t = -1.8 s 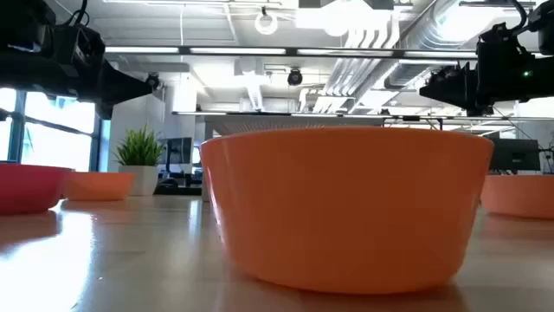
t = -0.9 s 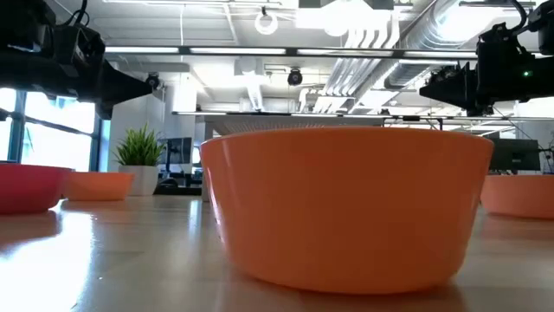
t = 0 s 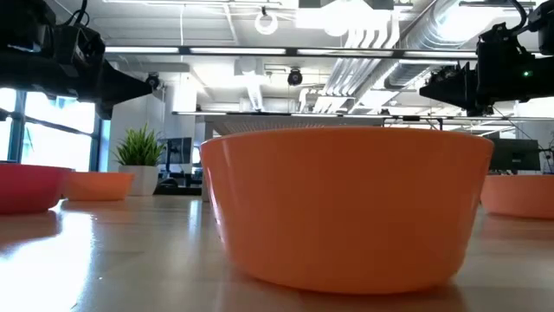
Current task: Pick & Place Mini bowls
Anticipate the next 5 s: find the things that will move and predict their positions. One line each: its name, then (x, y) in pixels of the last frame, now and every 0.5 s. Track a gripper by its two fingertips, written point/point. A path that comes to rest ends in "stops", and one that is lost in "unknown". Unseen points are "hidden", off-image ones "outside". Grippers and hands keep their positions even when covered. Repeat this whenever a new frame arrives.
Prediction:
robot's left gripper: (151, 94)/(151, 94) (151, 94)/(151, 94) (133, 76)/(132, 76) (147, 112)/(147, 112) (157, 117)/(157, 117) (154, 122)/(154, 122) (148, 112)/(148, 112) (110, 130)/(110, 130) (80, 113)/(80, 113) outside outside

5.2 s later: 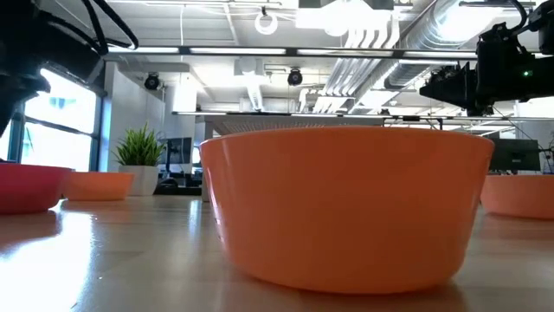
red mini bowl: (10, 188) (10, 188) (26, 162) (148, 88) (222, 79) (253, 106) (256, 115) stops
robot's left gripper: outside outside (18, 145)/(18, 145) (173, 48)/(173, 48) (244, 63)/(245, 63) (259, 108)/(259, 108) (255, 115)/(255, 116) (248, 109)/(250, 110) (240, 85)/(240, 84) (225, 84)/(226, 84) (236, 95)/(236, 94)

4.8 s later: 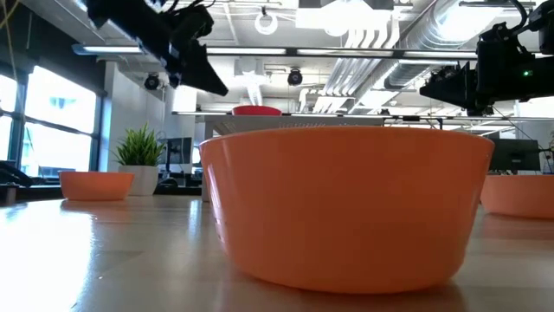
robot's left gripper: (229, 92)/(229, 92) (219, 99)/(219, 98) (200, 108)/(200, 107) (200, 106)/(201, 105) (201, 103)/(201, 103) (200, 110)/(200, 109) (199, 115)/(199, 115) (198, 120)/(198, 120) (197, 123)/(197, 122) (193, 133)/(193, 133) (193, 133)/(193, 133)
robot's right gripper: (420, 91)/(420, 91) (420, 91)/(420, 91) (421, 75)/(421, 75) (441, 117)/(441, 117) (441, 154)/(442, 155) (416, 135)/(423, 145) (405, 104)/(405, 116) (392, 79)/(383, 87) (383, 155)/(360, 151) (364, 196)/(359, 194) (313, 70)/(312, 70)

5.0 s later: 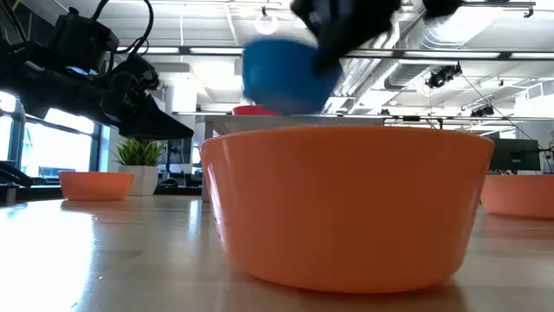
blue mini bowl: (290, 76) (261, 81) (259, 104) stops
orange mini bowl: (529, 196) (529, 196) (529, 196) (529, 196) (529, 196) (529, 196) (529, 196) (529, 196) (529, 196) (527, 196) (441, 196)
robot's right gripper: (313, 70)/(312, 70) (266, 75)/(266, 75) (264, 104)/(264, 104) (263, 104)/(262, 104) (262, 93)/(260, 92) (276, 39)/(274, 41) (287, 37)/(287, 37) (390, 74)/(393, 78) (473, 145)/(488, 145) (474, 210)/(489, 210) (422, 183)/(423, 184)

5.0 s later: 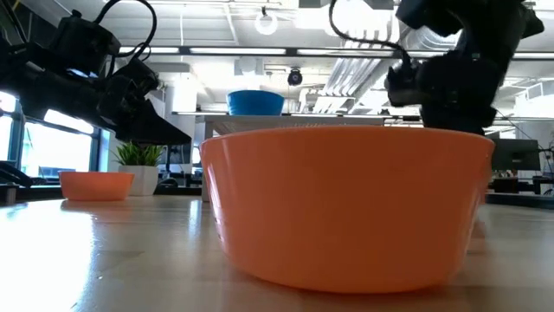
orange mini bowl: (441, 196) hidden hidden hidden (374, 79) (333, 85) (320, 109) (319, 111) (316, 113) (313, 114) (311, 113)
robot's right gripper: (422, 183)/(423, 184) (407, 132)/(414, 141) (447, 186)/(463, 194) (442, 185)/(443, 185) (372, 71)/(372, 72) (329, 94)/(329, 94) (329, 112)/(329, 112) (328, 114)/(328, 114) (327, 117)/(327, 117) (322, 119)/(322, 119) (319, 117)/(320, 118)

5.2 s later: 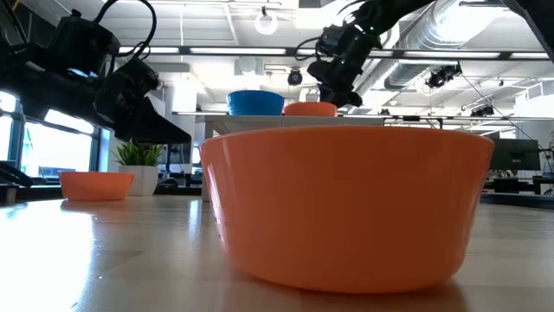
robot's left gripper: (190, 138)/(190, 137) (190, 138)/(190, 137) (190, 139)/(190, 138) (190, 139)/(190, 138) (192, 121)/(192, 121) (172, 122)/(172, 121) (130, 127)/(131, 127) (109, 154)/(114, 153) (105, 166)/(112, 169) (113, 181)/(115, 182) (124, 164)/(124, 164)
robot's right gripper: (318, 117)/(320, 118) (308, 90)/(310, 92) (289, 79)/(289, 79) (328, 35)/(328, 35) (366, 50)/(366, 50) (370, 53)/(370, 53) (377, 68)/(377, 68) (381, 60)/(381, 60) stops

